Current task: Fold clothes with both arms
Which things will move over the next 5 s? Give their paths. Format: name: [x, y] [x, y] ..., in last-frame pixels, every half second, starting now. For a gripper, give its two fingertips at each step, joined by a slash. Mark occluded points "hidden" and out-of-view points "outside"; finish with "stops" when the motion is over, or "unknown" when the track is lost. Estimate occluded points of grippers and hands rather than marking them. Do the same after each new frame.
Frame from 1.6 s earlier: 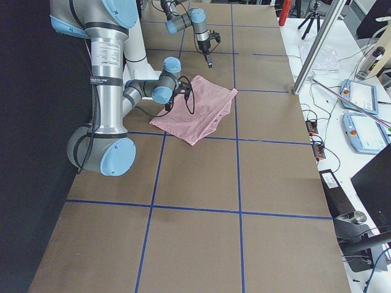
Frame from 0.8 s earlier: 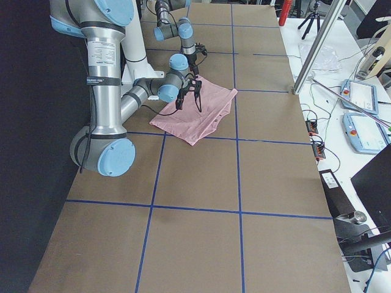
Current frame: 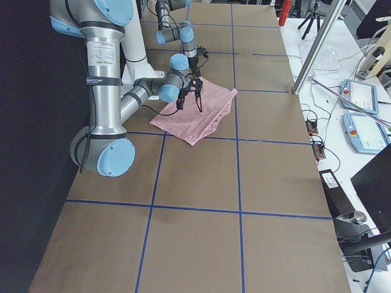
pink shirt: [195, 109] [195, 109] [195, 109] [201, 105] [208, 100] [219, 94] [227, 89] stops
robot's left gripper: [194, 75]/[198, 81] [195, 76]/[198, 81] [199, 78]/[199, 78] [211, 72]/[211, 72] [229, 66]/[229, 66] [249, 67]/[249, 67] [259, 70]/[259, 70] [257, 67]/[260, 73] [244, 59]/[247, 65] [216, 55]/[221, 60] [189, 66]/[196, 73]
robot's right gripper: [185, 96]/[181, 109] [186, 95]/[182, 109] [186, 95]/[182, 108] [186, 95]/[182, 108] [186, 95]/[182, 108] [188, 95]/[184, 109] [190, 95]/[186, 108] [194, 93]/[191, 106] [197, 92]/[193, 106] stops

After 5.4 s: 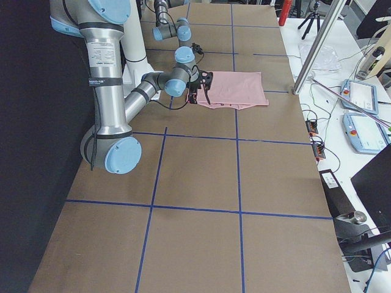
robot's right gripper: [199, 89]/[196, 103] [200, 89]/[196, 103] [200, 89]/[196, 103] [201, 90]/[197, 103] [200, 91]/[197, 105] [197, 93]/[192, 105] [194, 89]/[189, 99] [196, 90]/[190, 99] [197, 92]/[190, 101] [196, 92]/[190, 101] [193, 91]/[187, 100]

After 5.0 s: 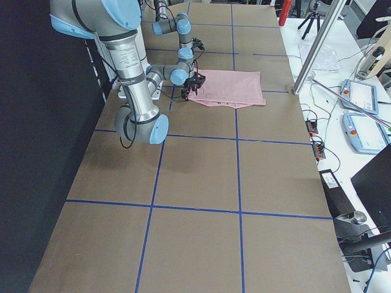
pink shirt: [225, 89] [225, 89] [225, 88] [225, 88] [224, 88] [220, 88] [214, 87] [215, 88] [218, 88] [223, 89] [228, 90]
robot's left gripper: [191, 71]/[191, 71] [191, 71]/[191, 71] [191, 71]/[191, 71] [190, 71]/[191, 71] [190, 70]/[190, 70] [184, 66]/[184, 66] [175, 60]/[175, 60] [186, 57]/[186, 57] [200, 63]/[200, 63] [213, 64]/[213, 64] [240, 65]/[243, 66]
robot's right gripper: [193, 91]/[187, 100] [192, 93]/[187, 100] [191, 95]/[188, 98] [190, 93]/[190, 93] [190, 91]/[190, 92] [185, 88]/[185, 89] [179, 84]/[179, 85] [187, 83]/[187, 84] [200, 86]/[200, 87] [214, 86]/[213, 87] [248, 90]/[246, 93]

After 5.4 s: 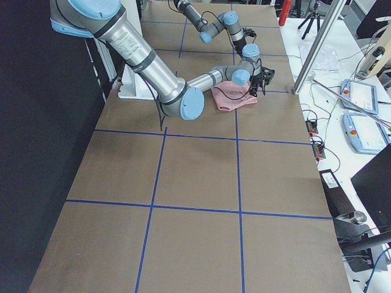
robot's left gripper: [244, 60]/[250, 64] [245, 49]/[250, 53] [242, 25]/[244, 30] [239, 3]/[238, 9] outside outside/[221, 3] [220, 1]/[217, 6] outside/[219, 1] stops
robot's right gripper: [262, 87]/[256, 97] [269, 89]/[263, 101] [266, 114]/[265, 128] [248, 151]/[252, 168] [236, 169]/[240, 190] [229, 175]/[232, 196] [228, 175]/[231, 197] [228, 176]/[230, 197] [225, 179]/[225, 201] [220, 185]/[220, 206] [220, 184]/[220, 206]

